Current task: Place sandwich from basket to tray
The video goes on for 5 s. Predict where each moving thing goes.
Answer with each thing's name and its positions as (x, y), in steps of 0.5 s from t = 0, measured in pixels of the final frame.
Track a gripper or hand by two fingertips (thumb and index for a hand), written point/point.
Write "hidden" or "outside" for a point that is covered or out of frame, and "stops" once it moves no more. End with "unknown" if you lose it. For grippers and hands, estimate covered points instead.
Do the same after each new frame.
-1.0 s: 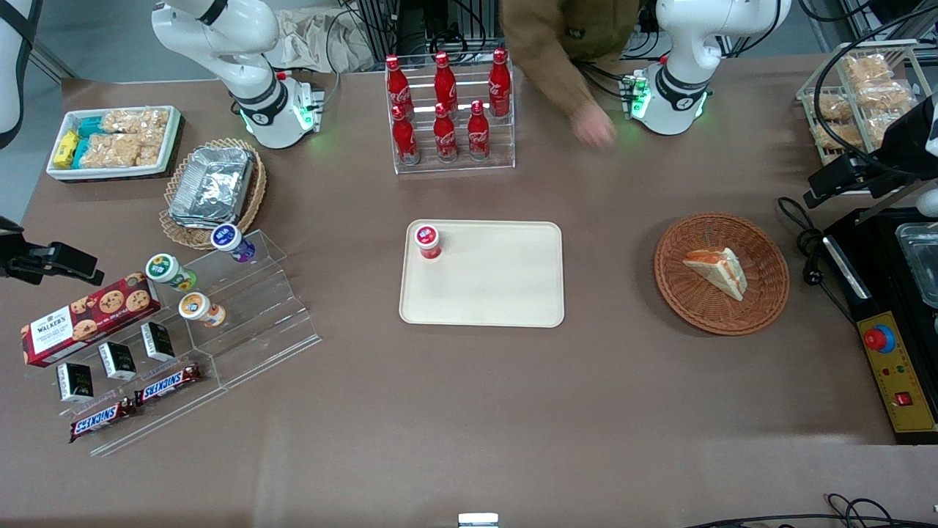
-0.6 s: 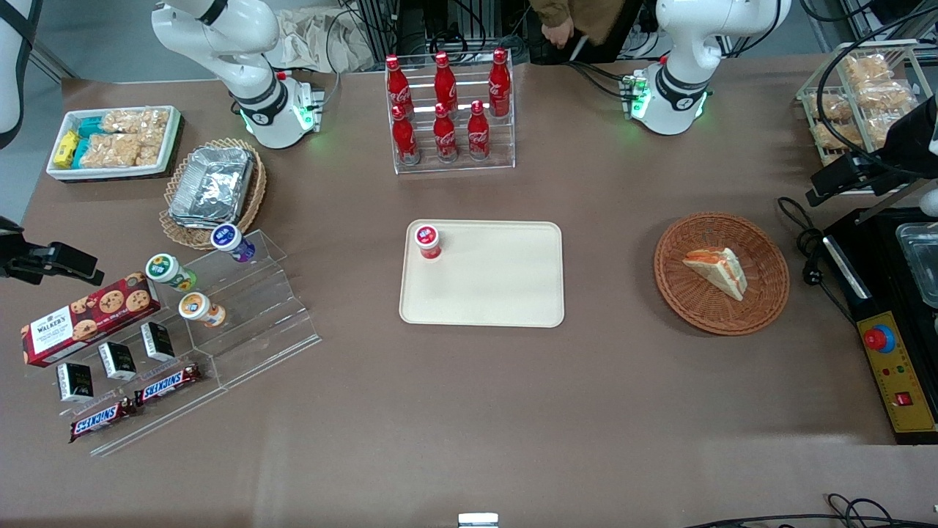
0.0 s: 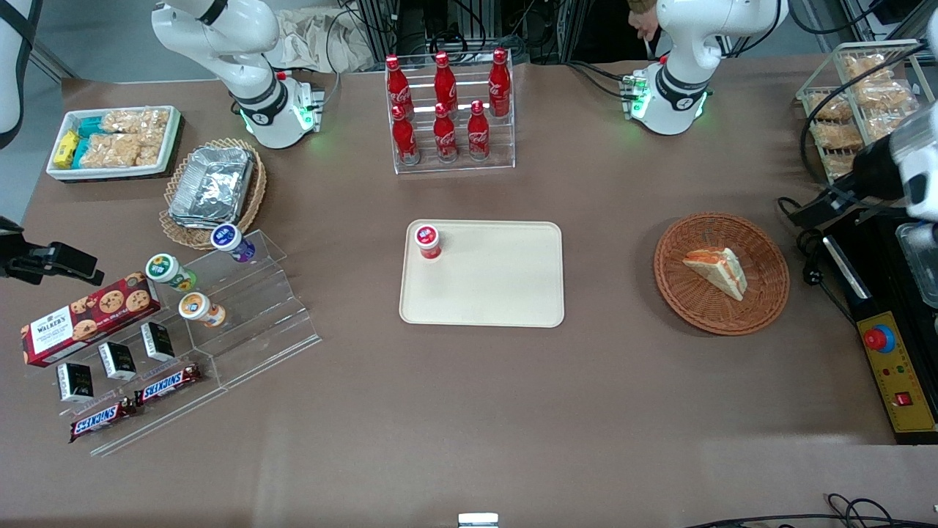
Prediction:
wrapped triangular sandwich: (717, 271) (717, 271) (717, 271) (717, 271) (717, 273) (736, 266) (763, 248) (696, 239) (603, 245) (554, 274) (537, 283)
human hand: (640, 32)/(649, 38) outside outside outside outside (570, 26)/(575, 41) (556, 39)/(558, 53) (493, 23)/(492, 34) (441, 6)/(437, 13) outside outside
gripper: (797, 220)/(838, 188) (741, 254)/(771, 223) (723, 269)/(742, 236) (707, 278)/(724, 249) (710, 272)/(717, 259) (725, 265)/(729, 258) (765, 238)/(773, 231) (693, 206)/(704, 203) (598, 214)/(609, 214) (548, 249)/(557, 249) (531, 263)/(540, 263)

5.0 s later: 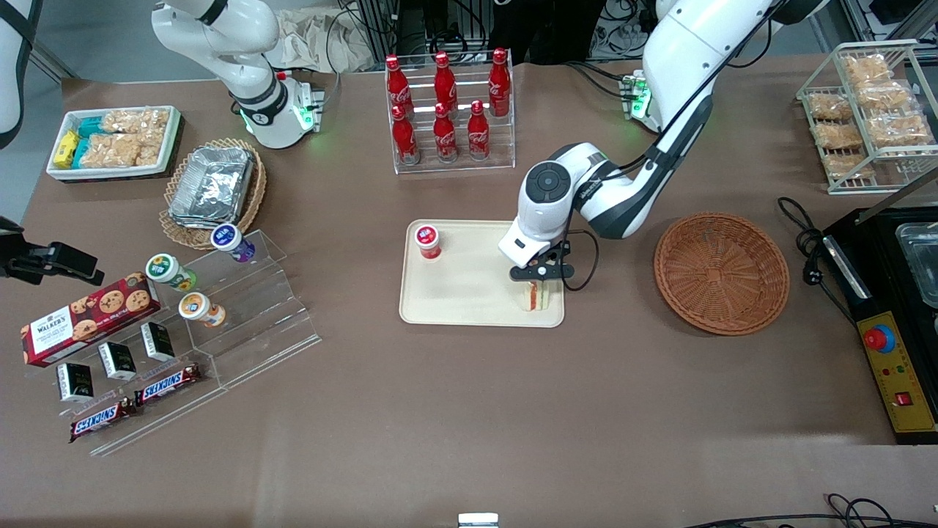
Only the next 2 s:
human hand: outside (475, 3)/(472, 11) (413, 12)/(409, 22) outside (471, 6)/(462, 13)
gripper: (531, 263)/(540, 263) (523, 266)/(550, 264) (525, 283)/(567, 270) (649, 252)/(692, 224) (801, 181)/(860, 169)

